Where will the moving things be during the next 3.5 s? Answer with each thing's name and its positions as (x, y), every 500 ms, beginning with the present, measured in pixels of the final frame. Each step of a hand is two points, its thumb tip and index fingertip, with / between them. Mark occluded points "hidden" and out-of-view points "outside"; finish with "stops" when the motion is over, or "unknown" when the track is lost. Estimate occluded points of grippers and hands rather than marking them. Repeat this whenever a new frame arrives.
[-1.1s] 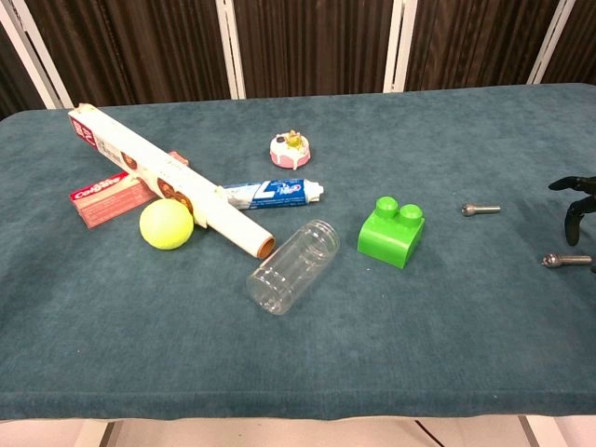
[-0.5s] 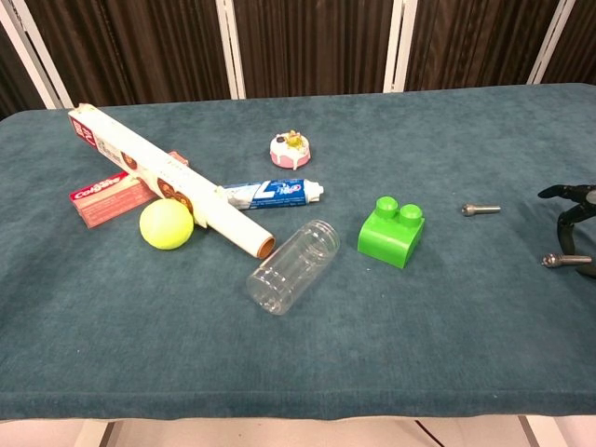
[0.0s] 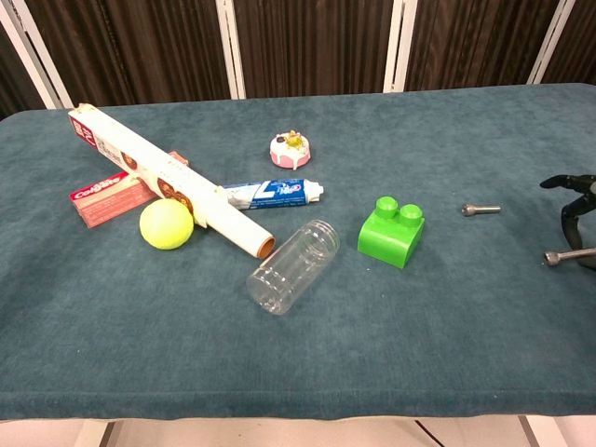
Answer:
large silver bolt: (570, 256) (550, 244) stops
five-fingered robot hand: (579, 261)/(577, 248) (560, 245)/(557, 230) (563, 247)/(539, 222) (551, 203)/(533, 181) (509, 203)/(499, 189) (498, 216)/(492, 204) (495, 217)/(491, 204) (495, 205)/(493, 194)

